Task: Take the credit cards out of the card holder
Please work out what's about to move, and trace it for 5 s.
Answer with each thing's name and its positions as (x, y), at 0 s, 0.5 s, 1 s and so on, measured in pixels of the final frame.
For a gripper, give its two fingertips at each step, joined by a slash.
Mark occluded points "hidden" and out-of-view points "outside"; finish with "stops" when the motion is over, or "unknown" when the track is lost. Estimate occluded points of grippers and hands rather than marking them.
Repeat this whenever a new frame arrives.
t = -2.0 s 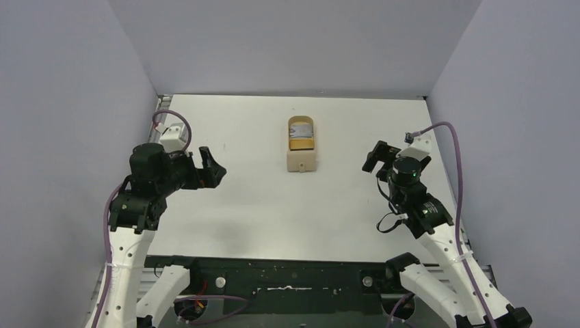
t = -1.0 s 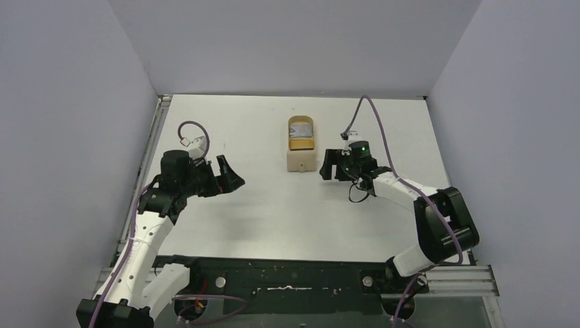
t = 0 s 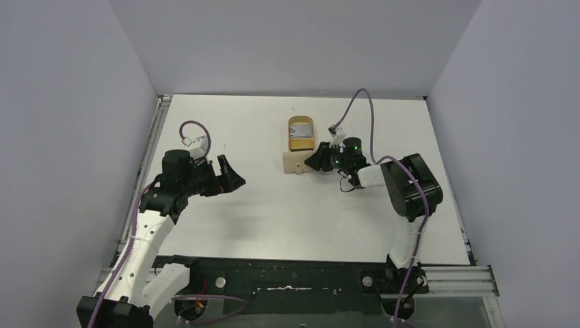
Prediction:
tan card holder: (298, 162) (295, 163) (288, 180) (280, 196) (278, 196) (275, 193) (276, 186) (279, 184) stops
robot's left gripper: (226, 184)/(245, 181) (231, 185)/(249, 181) (254, 180)/(269, 180) (270, 184)/(280, 187) (284, 197)/(284, 197) (272, 190)/(272, 190) (274, 181)/(274, 181) (280, 181)/(280, 181) stops
robot's right gripper: (305, 161)/(308, 161) (304, 162)/(304, 161) (290, 174)/(291, 174) (287, 190)/(287, 189) (291, 193)/(291, 192) (284, 185)/(293, 174) (279, 198)/(287, 187) (280, 194)/(287, 184) (284, 184)/(292, 175) (283, 186)/(286, 183) (291, 180)/(291, 180)

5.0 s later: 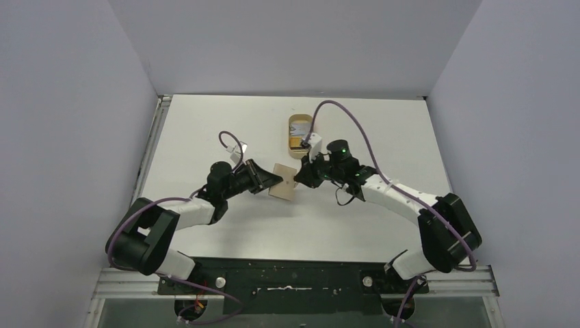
tan card holder: (284, 182) (287, 174) (280, 173) (276, 172) (276, 171) (285, 183) (302, 193) (308, 178) (315, 167) (317, 157) (307, 144)
robot's left gripper: (282, 179)/(282, 179) (286, 171)/(286, 170) (279, 171)/(279, 171) (276, 170)/(276, 169) (275, 168)/(275, 167) (271, 189)/(280, 185) (270, 196)/(281, 192) (276, 193)/(288, 192) (285, 180)/(298, 186) (293, 177)/(305, 185) (294, 157)/(307, 167)
robot's right gripper: (295, 177)/(295, 177) (310, 169)/(310, 169) (295, 171)/(310, 163) (286, 171)/(295, 167) (291, 171)/(291, 171) (296, 177)/(296, 177) (304, 182)/(304, 182) (315, 155)/(316, 155) (320, 156)/(321, 156) (316, 141)/(317, 141) (313, 123)/(313, 123)

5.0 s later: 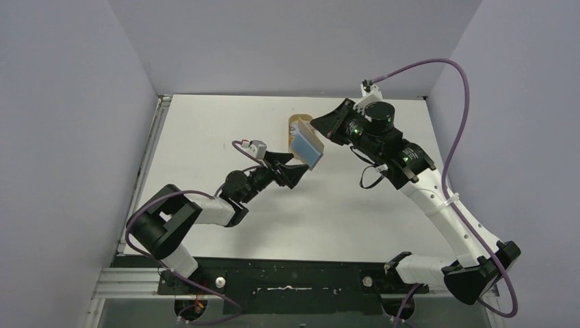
tan card holder: (306, 143) (306, 132) (306, 135) (307, 133) (305, 130) (304, 121) (301, 148) (305, 178) (289, 182) (298, 191) (298, 191)
robot's left gripper: (295, 155)/(308, 165) (297, 153)/(305, 160) (296, 141)/(301, 145) (294, 139)/(297, 141) (292, 137)/(294, 139) (295, 131)/(295, 131) (286, 146)/(286, 146) (257, 171)/(262, 166) (229, 174)/(245, 164) (238, 184)/(254, 174) (257, 184)/(270, 178)
robot's right gripper: (312, 122)/(313, 123) (310, 110)/(311, 110) (301, 108)/(301, 108) (301, 107)/(301, 107) (301, 106)/(301, 106) (299, 106)/(299, 106) (303, 121)/(303, 121) (302, 154)/(302, 154) (298, 171)/(298, 171) (327, 191)/(332, 194) (315, 183)/(328, 188)

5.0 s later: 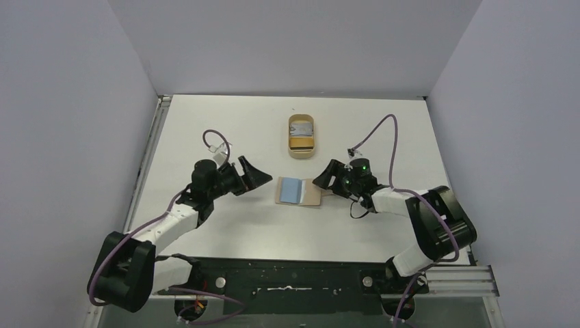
tan card holder: (298, 191) (297, 193) (295, 194) (292, 193) (291, 192) (292, 192) (291, 192) (290, 192) (290, 192) (287, 192) (284, 196)
robot's left gripper: (259, 183)/(272, 177) (278, 177)/(282, 174) (271, 183)/(284, 178) (268, 188)/(282, 180) (273, 189)/(281, 183) (275, 193)/(277, 191) (272, 196)/(274, 193) (269, 195)/(271, 193) (270, 192)/(270, 192) (268, 188)/(268, 188) (264, 195)/(264, 195)
robot's right gripper: (314, 183)/(327, 188) (312, 187)/(316, 189) (311, 190)/(311, 190) (307, 188)/(307, 188) (306, 186)/(306, 186) (306, 187)/(306, 187) (306, 187)/(306, 187) (305, 186)/(305, 186) (305, 186)/(305, 186) (301, 180)/(307, 184) (281, 177)/(294, 175)

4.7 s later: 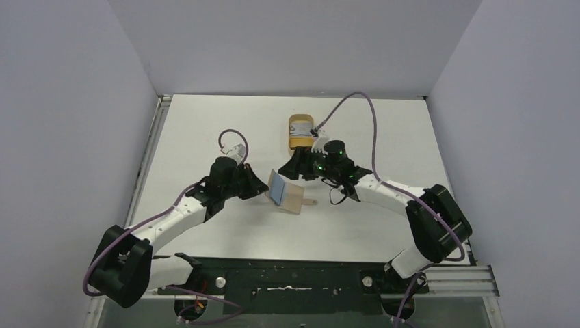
tan card holder: (285, 193) (282, 199) (282, 200) (282, 201) (282, 202) (282, 204) (282, 214) (280, 218) (274, 213) (273, 208) (274, 204)
robot's left gripper: (268, 188)/(268, 188) (263, 196)/(263, 196) (263, 197)/(263, 197) (263, 198)/(263, 198) (262, 199)/(262, 199) (260, 203)/(260, 203) (260, 205)/(260, 205) (258, 204)/(258, 204) (250, 207)/(250, 207) stops
robot's right gripper: (280, 170)/(293, 169) (279, 195)/(293, 192) (270, 196)/(283, 191) (265, 195)/(278, 190) (262, 193)/(275, 188) (263, 199)/(277, 192) (268, 202)/(282, 194) (287, 210)/(303, 200) (300, 206)/(318, 195) (275, 190)/(290, 187) (265, 203)/(280, 204)

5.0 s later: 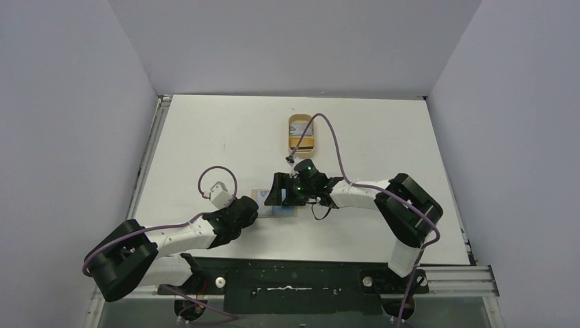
silver credit card: (264, 203) (263, 202) (261, 202) (260, 201) (258, 201) (260, 201) (266, 201) (266, 201) (267, 201) (277, 198) (290, 183)
robot's right gripper: (265, 203)/(280, 204) (257, 199)/(270, 201) (254, 198)/(265, 201) (253, 200)/(261, 202) (249, 201)/(257, 203) (250, 202)/(258, 204) (259, 201)/(267, 203) (269, 204)/(272, 205) (272, 205)/(272, 205) (282, 200)/(282, 200) (297, 190)/(297, 190)

